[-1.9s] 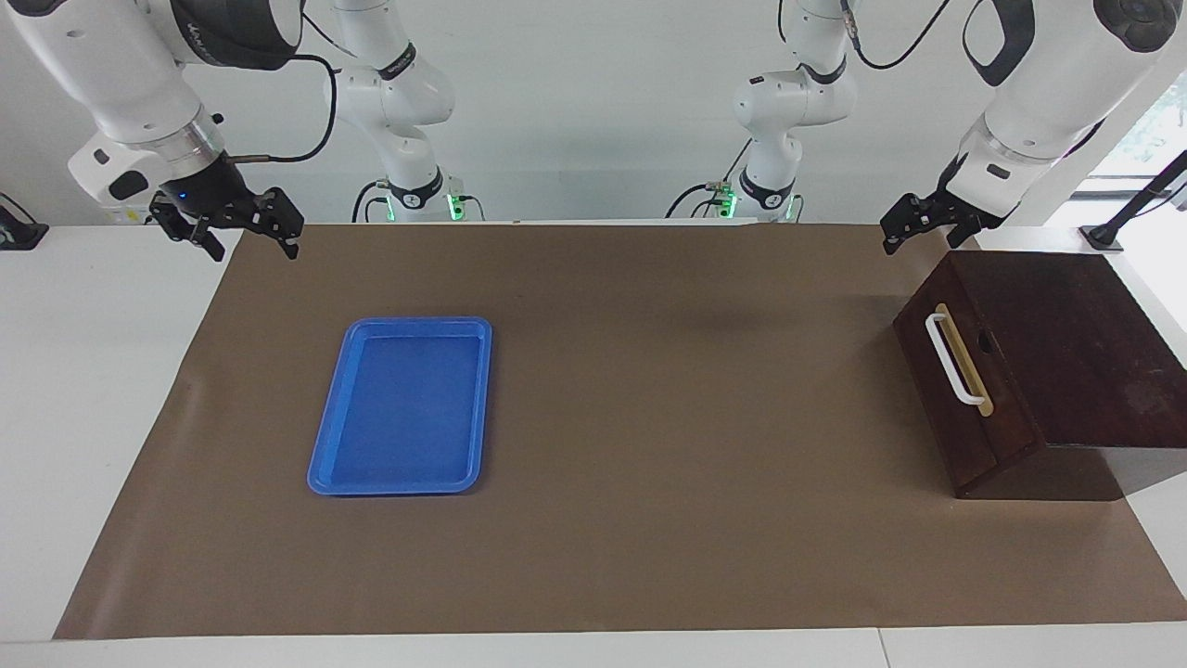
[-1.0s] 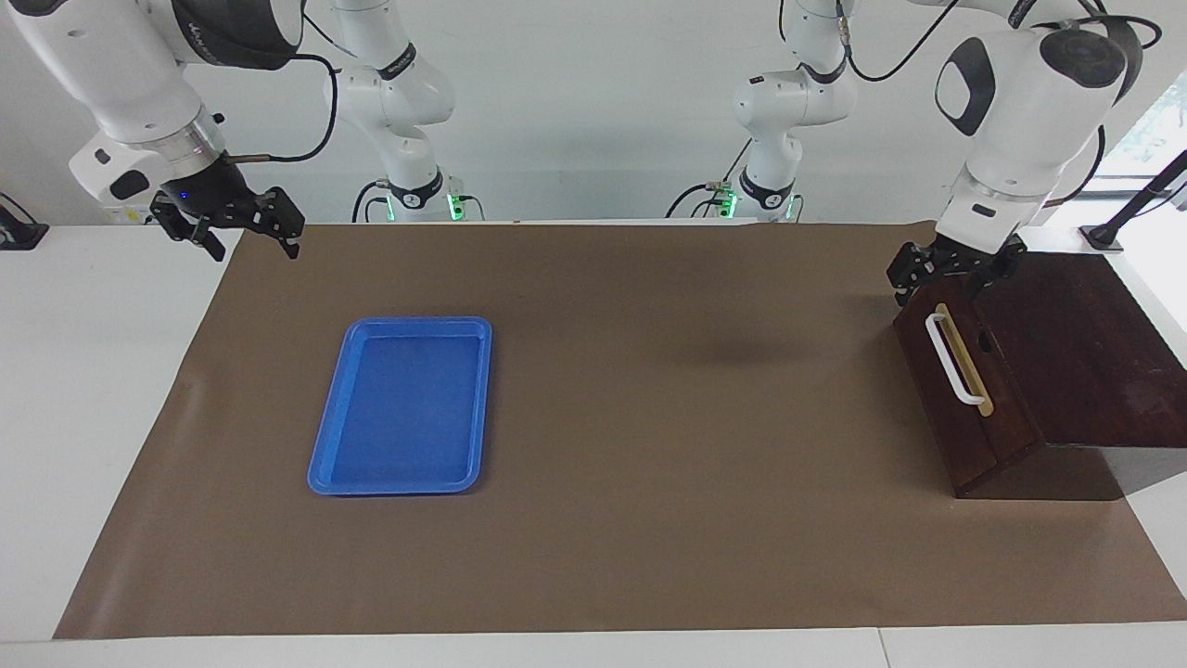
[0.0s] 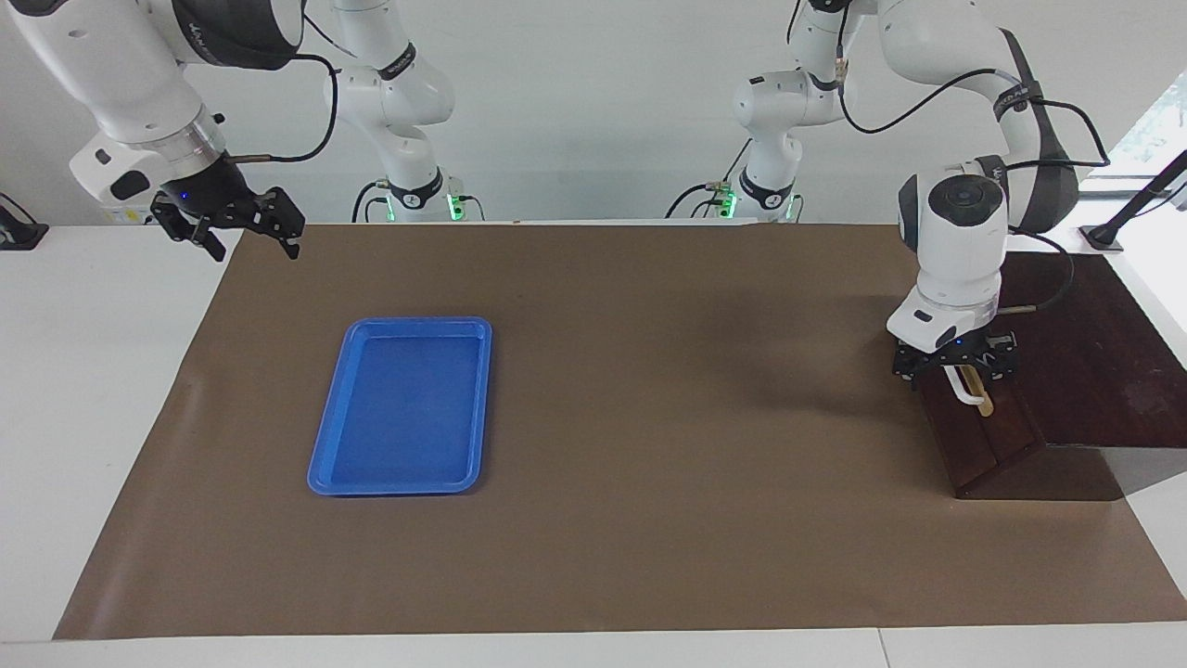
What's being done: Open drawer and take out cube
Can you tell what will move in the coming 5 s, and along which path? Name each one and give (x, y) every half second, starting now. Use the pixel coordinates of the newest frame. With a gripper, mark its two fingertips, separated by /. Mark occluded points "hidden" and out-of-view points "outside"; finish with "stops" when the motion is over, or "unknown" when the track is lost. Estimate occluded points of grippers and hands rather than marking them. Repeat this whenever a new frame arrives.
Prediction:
wooden drawer with white handle: (1042, 364) (1040, 364) (1012, 364) (965, 364) (950, 364) stops
yellow cube: hidden hidden (985, 345) (953, 344) (940, 343) (940, 343) (940, 343) (939, 343) (937, 343) (944, 343) (917, 331)
robot's left gripper: (919, 386)/(986, 385) (903, 383)/(967, 383) (892, 387)/(954, 386) (808, 393)/(867, 391) (820, 385)/(881, 379) (905, 368)/(962, 350) (941, 352)/(970, 315) (950, 356)/(955, 314) (955, 360)/(956, 317) (953, 361)/(951, 336) (962, 347)/(961, 318)
robot's right gripper: (223, 255)/(292, 253) (223, 255)/(292, 253) (223, 255)/(292, 253) (223, 255)/(292, 253) (223, 255)/(291, 253) (222, 255)/(290, 253) (222, 256)/(290, 254) (229, 256)/(296, 253) (234, 259)/(301, 256) (235, 258)/(302, 255) (254, 261)/(316, 261)

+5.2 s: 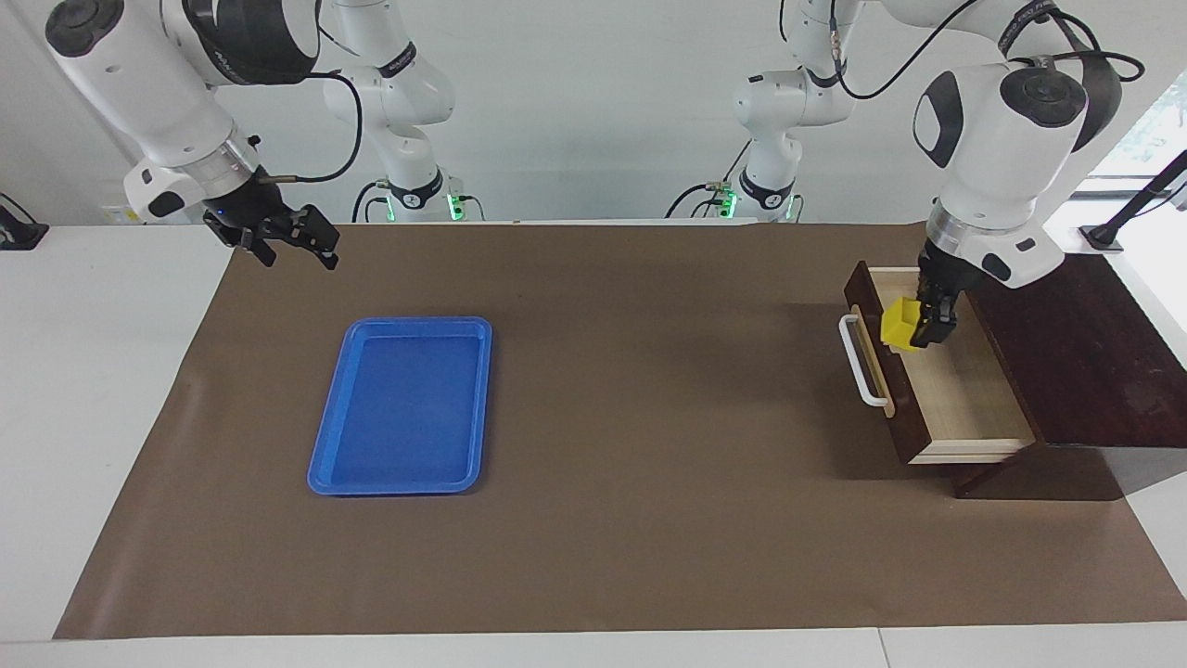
yellow cube: (903, 325) (750, 314) (643, 319) (601, 327) (592, 328) (592, 328) (592, 328) (594, 328) (596, 329) (601, 330) (593, 336)
robot's left gripper: (919, 343)/(918, 315) (768, 333)/(766, 306) (650, 336)/(645, 312) (607, 345)/(601, 322) (607, 347)/(602, 323) (607, 346)/(602, 323) (608, 347)/(602, 324) (609, 347)/(603, 324) (612, 349)/(606, 326) (615, 350)/(609, 326) (681, 363)/(673, 320)
robot's right gripper: (276, 261)/(334, 265) (417, 288)/(456, 313) (525, 313)/(547, 349) (567, 321)/(582, 361) (572, 318)/(588, 360) (581, 314)/(598, 355) (574, 315)/(587, 358) (583, 314)/(596, 355) (593, 323)/(601, 350) stops

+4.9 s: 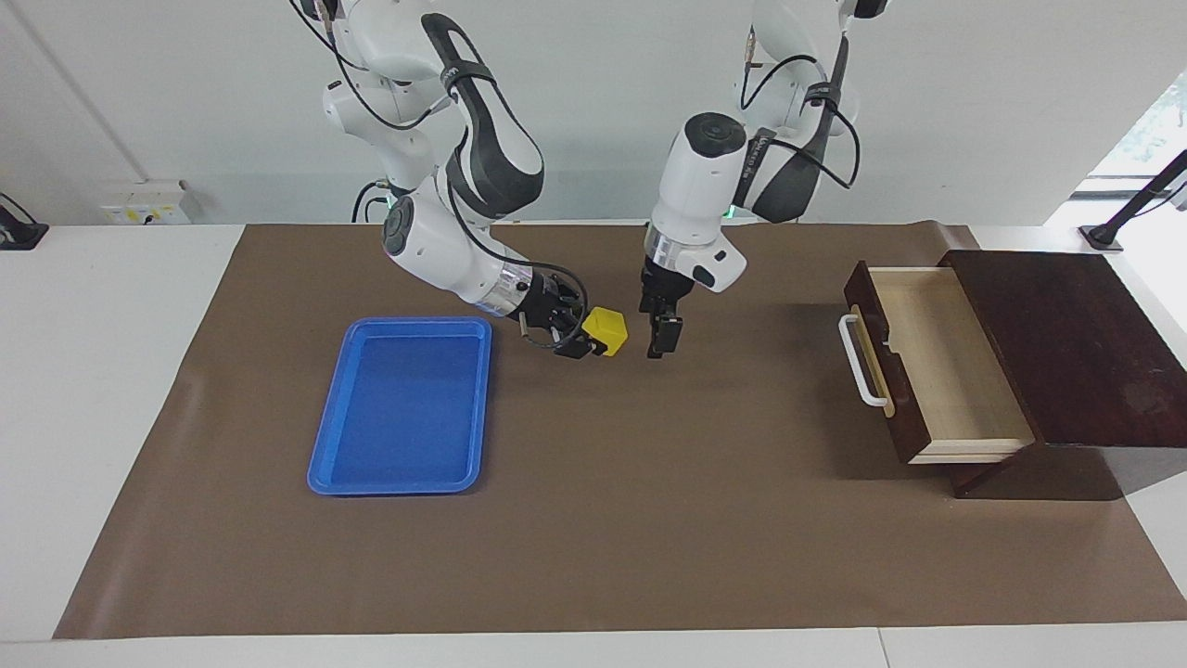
wooden drawer with white handle: (950, 364) (950, 364) (973, 362) (1032, 364) (1041, 364) stops
yellow cube: (605, 332) (543, 352) (434, 370) (436, 371) (445, 363) stops
robot's left gripper: (657, 358)/(648, 316) (808, 387)/(797, 341) (906, 392)/(894, 345) (981, 389)/(969, 342) (967, 381)/(962, 334) (899, 293)/(934, 261) (857, 276)/(907, 258) (857, 273)/(909, 258) (870, 269)/(925, 256) (888, 261)/(942, 247) (888, 261)/(942, 247)
robot's right gripper: (596, 325)/(602, 350) (543, 343)/(543, 371) (430, 360)/(426, 389) (435, 362)/(435, 389) (446, 354)/(447, 379) (457, 353)/(459, 377) (458, 351)/(461, 380) (452, 346)/(454, 387) (401, 327)/(415, 366) (301, 313)/(355, 323) (251, 255)/(319, 252)

